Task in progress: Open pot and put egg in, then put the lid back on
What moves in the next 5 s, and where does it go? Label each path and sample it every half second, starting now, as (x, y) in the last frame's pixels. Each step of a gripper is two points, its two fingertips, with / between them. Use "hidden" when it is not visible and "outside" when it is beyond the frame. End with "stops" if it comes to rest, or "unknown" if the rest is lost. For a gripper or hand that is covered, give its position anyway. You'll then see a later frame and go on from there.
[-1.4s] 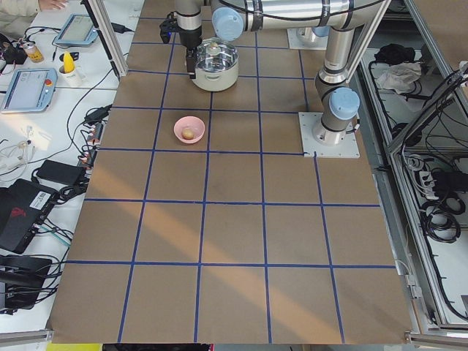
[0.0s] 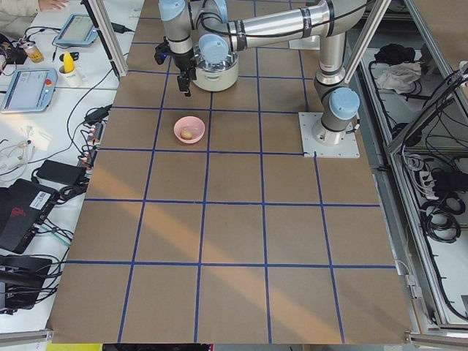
brown egg: (187, 134) (187, 134) (187, 134) (187, 134) (187, 134) (187, 134) (187, 134) (187, 133) (187, 131) (189, 119) (193, 101)
glass pot lid: (215, 55) (214, 55) (214, 54) (213, 53) (210, 32) (207, 12) (207, 13) (207, 14) (207, 14) (207, 14) hidden
robot's left gripper: (189, 97)/(195, 82) (191, 114)/(195, 102) (189, 129)/(191, 117) (189, 133)/(191, 122) (190, 136)/(191, 125) (190, 137)/(192, 126) (190, 139)/(191, 128) (189, 138)/(191, 130) (188, 135)/(189, 127) (189, 126)/(190, 118) (194, 89)/(194, 81)
robot's right gripper: (210, 44)/(212, 34) (210, 54)/(212, 43) (211, 53)/(212, 46) (210, 48)/(211, 42) (204, 18)/(205, 12) (204, 9)/(204, 4) stops

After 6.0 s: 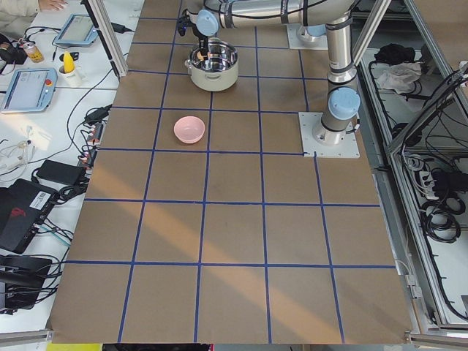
glass pot lid: hidden hidden hidden hidden hidden (219, 39) (217, 43) (216, 49) (216, 53) stops
robot's left gripper: (207, 60)/(207, 54) (208, 63)/(208, 56) (205, 61)/(206, 49) (196, 74)/(197, 61) (193, 78)/(193, 64) (198, 63)/(198, 50) (194, 62)/(193, 49) (194, 61)/(193, 47) (194, 59)/(193, 44) (193, 59)/(192, 44) (193, 62)/(192, 48)
robot's right gripper: (205, 12)/(205, 7) (205, 12)/(205, 7) (205, 13)/(205, 7) (204, 7)/(204, 2) (208, 12)/(208, 6) (214, 30)/(215, 24) (214, 41)/(214, 35) (213, 45)/(213, 40) (214, 50)/(215, 44) stops

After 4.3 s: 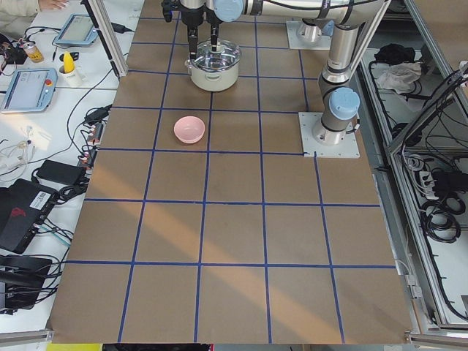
robot's left gripper: (193, 58)/(192, 44) (193, 61)/(192, 47) (192, 62)/(192, 48) (191, 66)/(191, 53) (189, 68)/(188, 55) (188, 68)/(188, 55) (188, 69)/(188, 56) (188, 69)/(187, 57) (188, 69)/(188, 56) (189, 65)/(189, 51) (191, 59)/(190, 43)
robot's right gripper: (214, 51)/(215, 46) (213, 51)/(214, 46) (211, 52)/(211, 46) (210, 52)/(210, 46) (209, 51)/(210, 45) (204, 39)/(203, 28) outside outside stops

